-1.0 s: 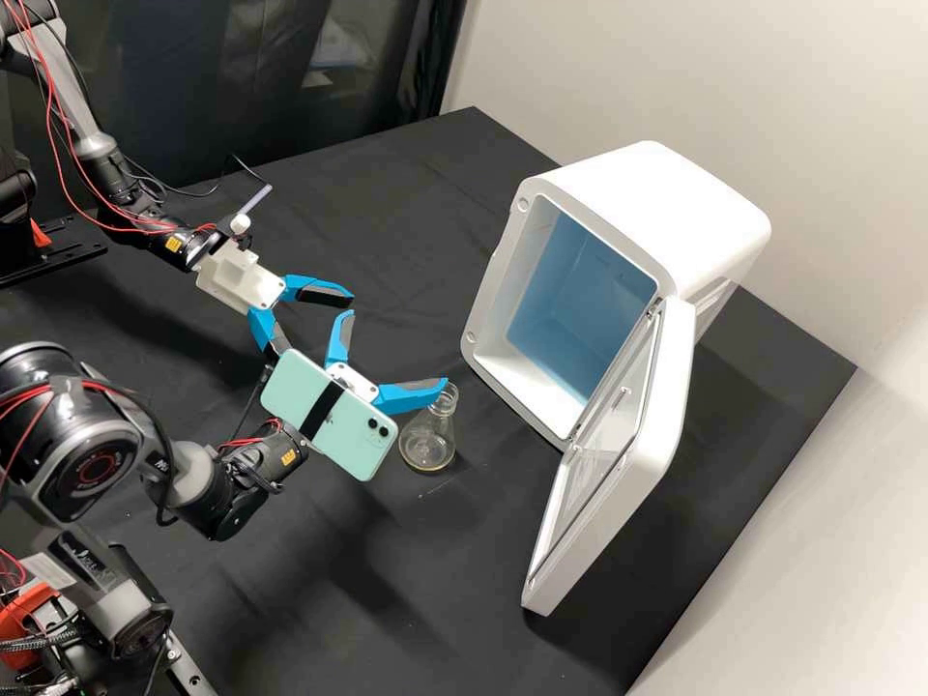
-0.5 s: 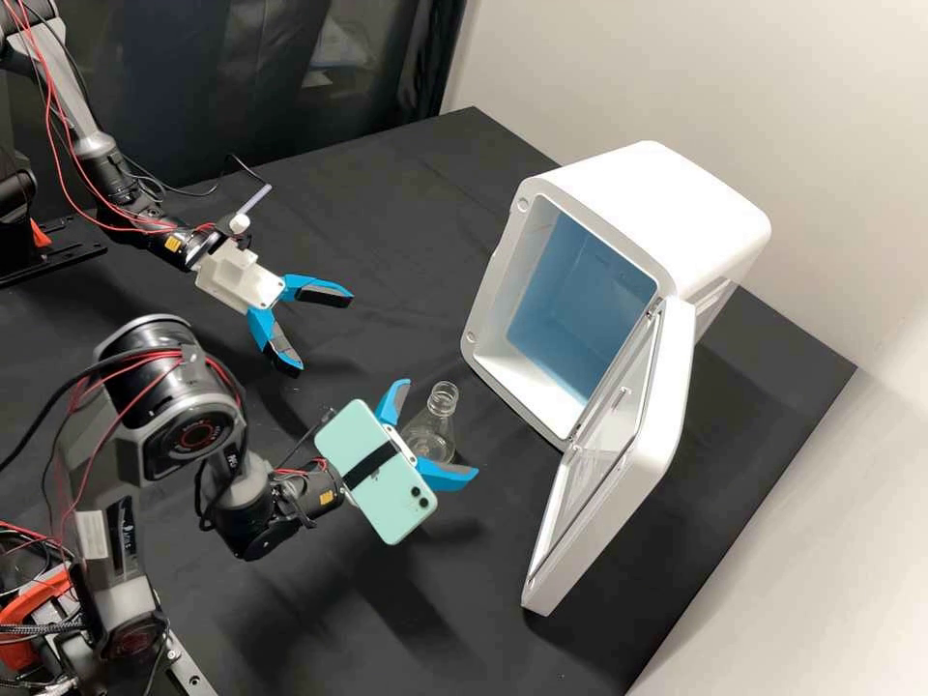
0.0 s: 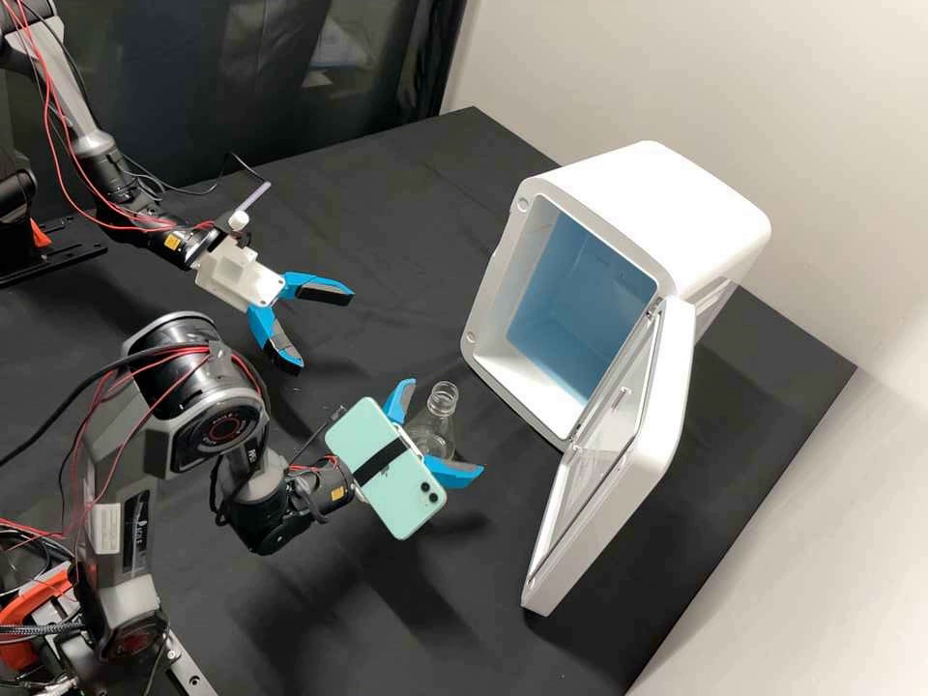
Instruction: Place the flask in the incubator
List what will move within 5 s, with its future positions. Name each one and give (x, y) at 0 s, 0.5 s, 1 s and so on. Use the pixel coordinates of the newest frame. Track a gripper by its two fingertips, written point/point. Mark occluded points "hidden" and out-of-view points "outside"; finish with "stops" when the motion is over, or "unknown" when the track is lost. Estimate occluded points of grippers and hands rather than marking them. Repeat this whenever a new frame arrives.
clear glass conical flask: (431, 432) (431, 432) (431, 432) (431, 432) (431, 432) (431, 432) (432, 431) (434, 429) (443, 428) (479, 412) (515, 396)
robot's right gripper: (473, 469)/(420, 396) (488, 450)/(433, 383) (478, 455)/(425, 390) (483, 462)/(432, 396) (478, 451)/(444, 408) (478, 451)/(444, 408) (476, 448)/(441, 405) (476, 448)/(441, 405) (498, 447)/(464, 399) (519, 430)/(485, 380) (568, 411)/(536, 360)

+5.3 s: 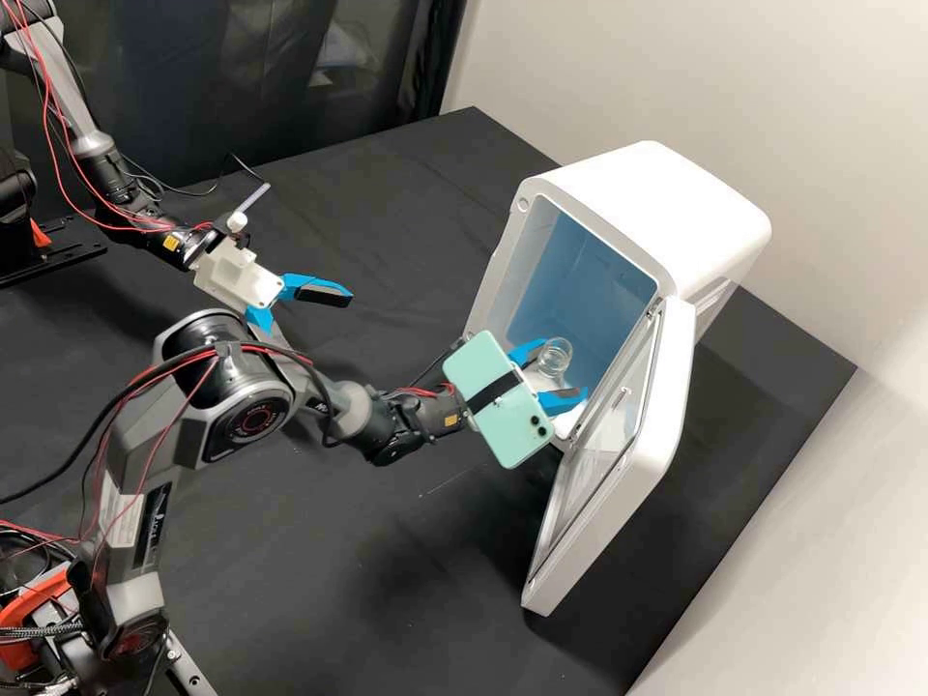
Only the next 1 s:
clear glass conical flask: (539, 386) (527, 364) (514, 342)
robot's right gripper: (587, 405)/(557, 354) (608, 394)/(585, 342) (547, 351)/(517, 306)

